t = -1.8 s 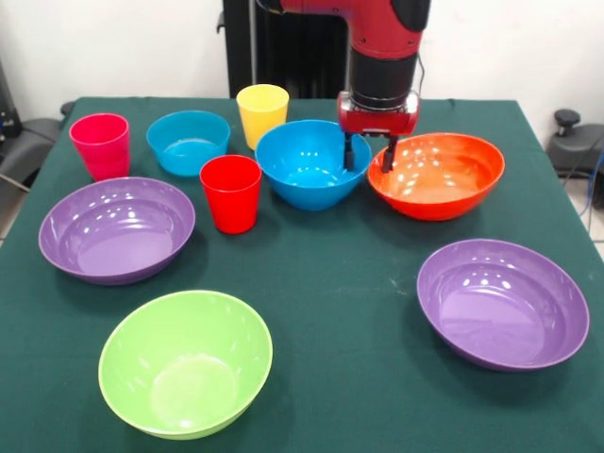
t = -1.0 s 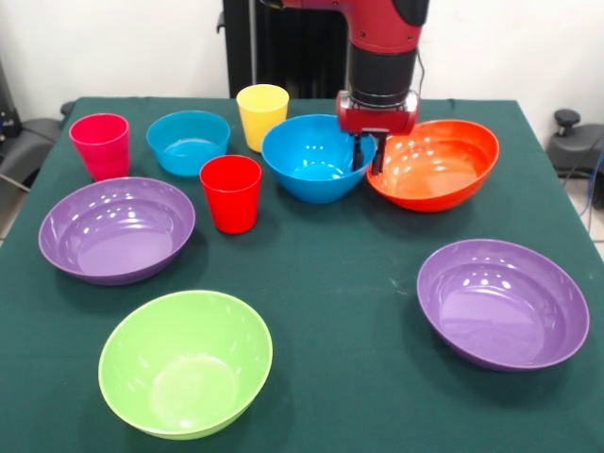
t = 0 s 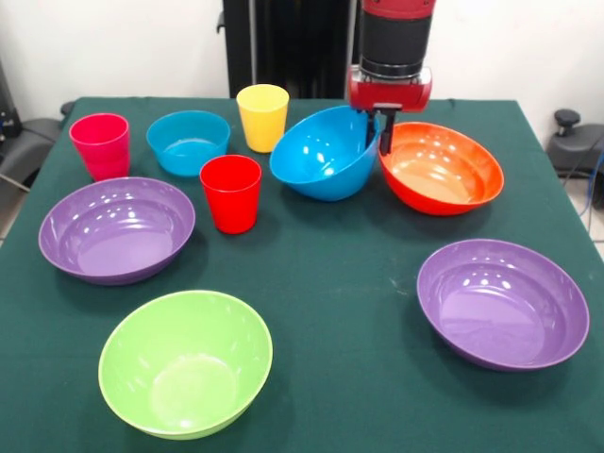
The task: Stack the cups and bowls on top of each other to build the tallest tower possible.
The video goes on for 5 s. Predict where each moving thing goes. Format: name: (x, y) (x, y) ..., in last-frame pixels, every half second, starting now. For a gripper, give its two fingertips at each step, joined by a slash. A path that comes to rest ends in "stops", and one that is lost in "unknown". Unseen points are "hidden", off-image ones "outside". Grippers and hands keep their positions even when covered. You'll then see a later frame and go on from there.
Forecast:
large blue bowl: (326, 154) (328, 150) (336, 140) (345, 123) (339, 119) (333, 123) (336, 138) (339, 157) (332, 161) (327, 160) (321, 158)
orange bowl: (441, 168) (442, 167) (445, 164) (450, 152) (446, 150) (439, 155) (439, 161) (444, 170) (444, 178) stops
gripper: (381, 154)/(380, 154) (384, 150)/(383, 150) (387, 147)/(386, 147) (406, 120)/(405, 120) (397, 118)/(396, 118) (390, 124)/(390, 124) (385, 133)/(382, 133) (395, 140)/(364, 136) (390, 153)/(359, 150) (385, 160)/(362, 158) (374, 163)/(374, 163)

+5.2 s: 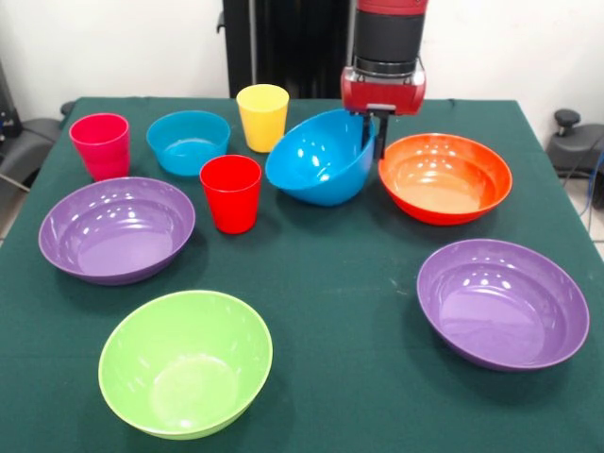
large blue bowl: (322, 158) (340, 130) (346, 100) (340, 87) (323, 87) (308, 90) (295, 91) (301, 91) (313, 93) (326, 99) (329, 102)
gripper: (375, 159)/(375, 159) (396, 133)/(396, 133) (409, 99)/(409, 99) (401, 86)/(401, 86) (382, 90)/(382, 90) (367, 92)/(367, 92) (355, 93)/(355, 93) (359, 92)/(359, 92) (369, 95)/(369, 95) (387, 104)/(387, 104) (387, 106)/(387, 106)

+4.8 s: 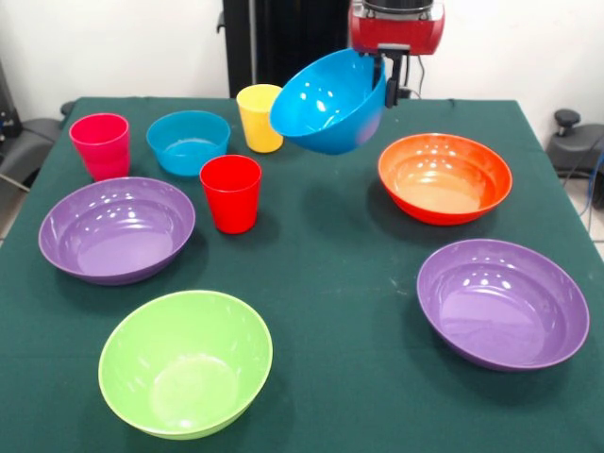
large blue bowl: (329, 102) (329, 102) (304, 104) (279, 108) (257, 116) (248, 118) (251, 118) (252, 111) (249, 94) (248, 70) (246, 50)
gripper: (387, 106)/(387, 106) (387, 106)/(387, 106) (369, 106)/(369, 106) (330, 113)/(330, 113) (306, 122)/(306, 122) (297, 123)/(297, 123) (302, 123)/(302, 123) (311, 112)/(311, 112) (307, 93)/(307, 93) (310, 67)/(310, 67) (304, 42)/(304, 42)

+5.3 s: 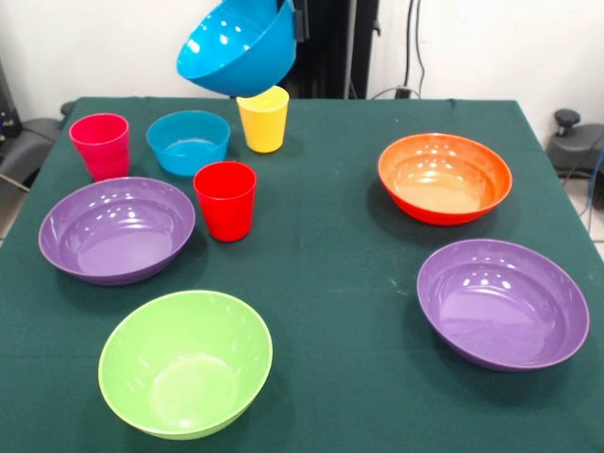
large blue bowl: (239, 45) (228, 48) (211, 59) (216, 71) (215, 86) (207, 97) (197, 98) (189, 101) (185, 109) (183, 116) (183, 116)
gripper: (298, 39)/(298, 39) (284, 44)/(284, 44) (267, 57)/(267, 57) (271, 70)/(271, 70) (268, 88)/(268, 88) (261, 96)/(261, 96) (251, 99)/(251, 99) (243, 100)/(243, 100) (260, 101)/(233, 101) (258, 105)/(230, 104) (264, 106)/(235, 107)

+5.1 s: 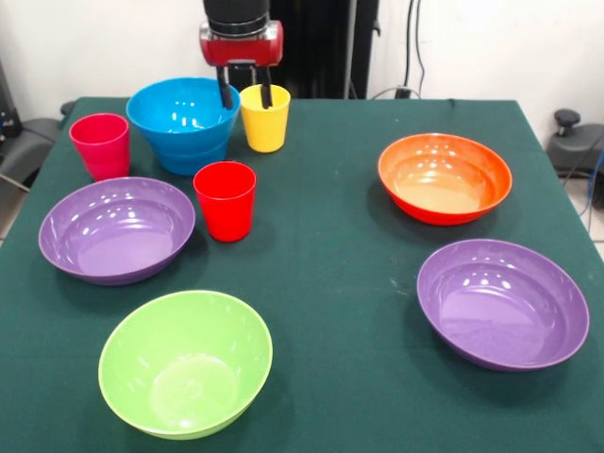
large blue bowl: (183, 116) (214, 110) (198, 115) stops
yellow cup: (265, 117) (279, 115) (282, 118) (277, 122) stops
small teal bowl: (189, 143) (207, 143) stops
gripper: (268, 107)/(240, 107) (307, 108)/(278, 110) (330, 108)/(301, 110) (327, 108)/(298, 110) (327, 108)/(298, 110) (335, 108)/(306, 109) (362, 111)/(332, 112) (384, 112)/(354, 111) (382, 120)/(354, 119) (386, 126)/(358, 124) (393, 130)/(365, 129)

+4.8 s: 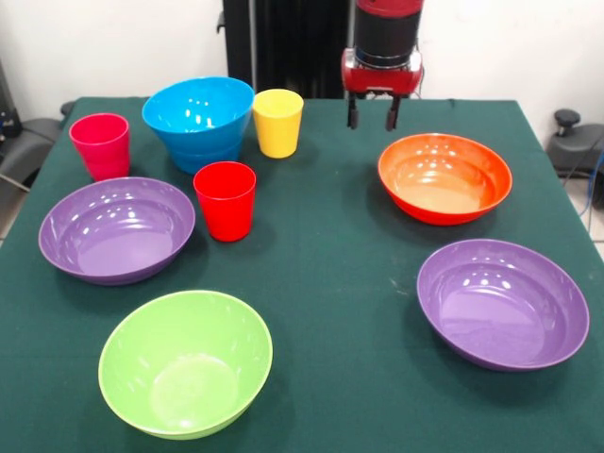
purple bowl: (503, 305) (503, 305) (503, 305) (503, 305) (503, 305) (503, 305) (503, 305) (503, 305) (499, 301) (477, 288) (460, 288)
gripper: (389, 129)/(361, 128) (408, 130)/(380, 128) (426, 133)/(396, 131) (428, 130)/(396, 126) (447, 163)/(413, 159) (476, 227)/(441, 220) (486, 253)/(450, 245) (477, 259)/(441, 250) (423, 279)/(389, 267) (411, 286)/(378, 274) (429, 284)/(397, 274)

